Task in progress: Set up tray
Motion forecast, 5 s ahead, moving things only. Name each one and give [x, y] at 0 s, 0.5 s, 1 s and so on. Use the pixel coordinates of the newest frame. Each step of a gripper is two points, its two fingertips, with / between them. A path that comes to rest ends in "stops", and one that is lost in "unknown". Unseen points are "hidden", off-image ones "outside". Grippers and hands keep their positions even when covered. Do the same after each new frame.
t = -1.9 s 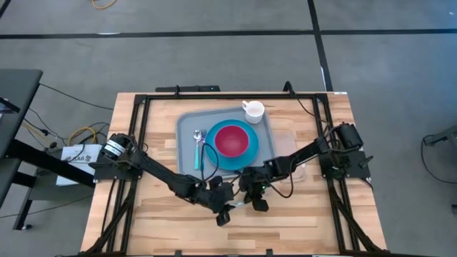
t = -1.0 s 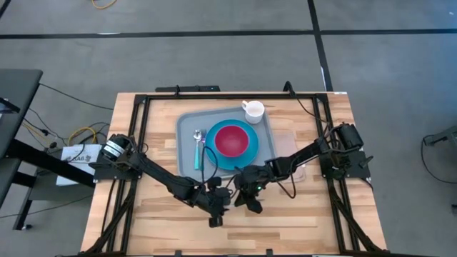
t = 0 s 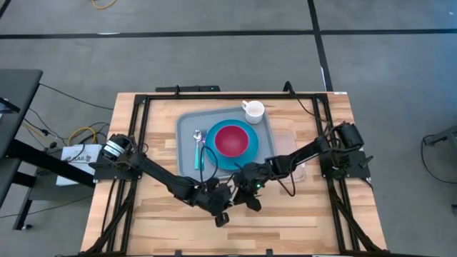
knife with teal handle: [226, 205] [220, 211] [181, 205] [178, 175] [186, 159] [191, 154] stops
robot's left gripper: [232, 204]/[232, 205] [229, 215]/[230, 216] [194, 178]/[195, 178] [190, 162]/[190, 162] [188, 154]/[189, 154] [188, 155]/[190, 154] [186, 150]/[188, 150] [172, 129]/[173, 131] [160, 123]/[161, 125] [151, 146]/[150, 149] [167, 156]/[166, 159]
robot's right gripper: [234, 205]/[234, 203] [239, 202]/[238, 199] [256, 191]/[255, 188] [265, 178]/[264, 175] [265, 177]/[264, 173] [265, 176]/[264, 173] [267, 172]/[266, 168] [289, 150]/[289, 146] [298, 152]/[297, 149] [324, 154]/[322, 150] [319, 160]/[316, 157]

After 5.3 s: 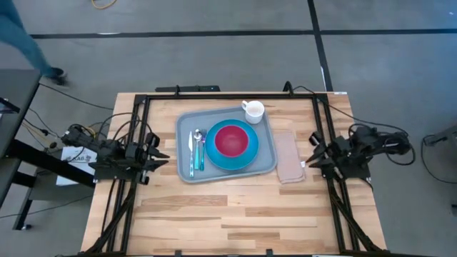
robot's left gripper: [169, 157]/[168, 160] [170, 159]/[169, 162] [175, 164]/[174, 167] stops
robot's right gripper: [309, 166]/[307, 163] [297, 168]/[295, 165] [289, 157]/[288, 154] [287, 159]/[287, 156] [288, 159]/[287, 156] [288, 154]/[288, 151] [292, 137]/[292, 135] [292, 141]/[292, 137] [285, 153]/[288, 146] [294, 156]/[301, 153] [294, 157]/[302, 155]

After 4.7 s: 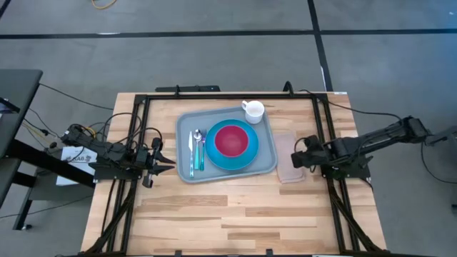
pink cloth napkin: [289, 157] [289, 157] [287, 156] [286, 156] [274, 138] [270, 139] [268, 144] stops
robot's right gripper: [295, 157]/[303, 154] [295, 156]/[302, 155] [290, 156]/[294, 155] [288, 155]/[288, 155] [276, 133]/[276, 133] [266, 135]/[266, 134] [270, 139]/[270, 139] [270, 144]/[272, 143] [274, 144]/[278, 141] [265, 142]/[269, 137] [267, 141]/[267, 141]

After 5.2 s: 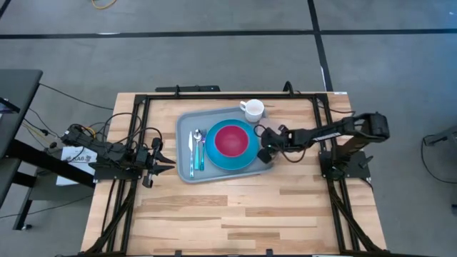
robot's left gripper: [175, 164]/[174, 167] [175, 164]/[174, 167] [175, 164]/[174, 167] [172, 156]/[172, 159] [172, 144]/[172, 147] stops
robot's right gripper: [265, 143]/[265, 143] [257, 144]/[257, 144] [258, 143]/[259, 142] [272, 138]/[273, 136] [279, 140]/[279, 137] stops

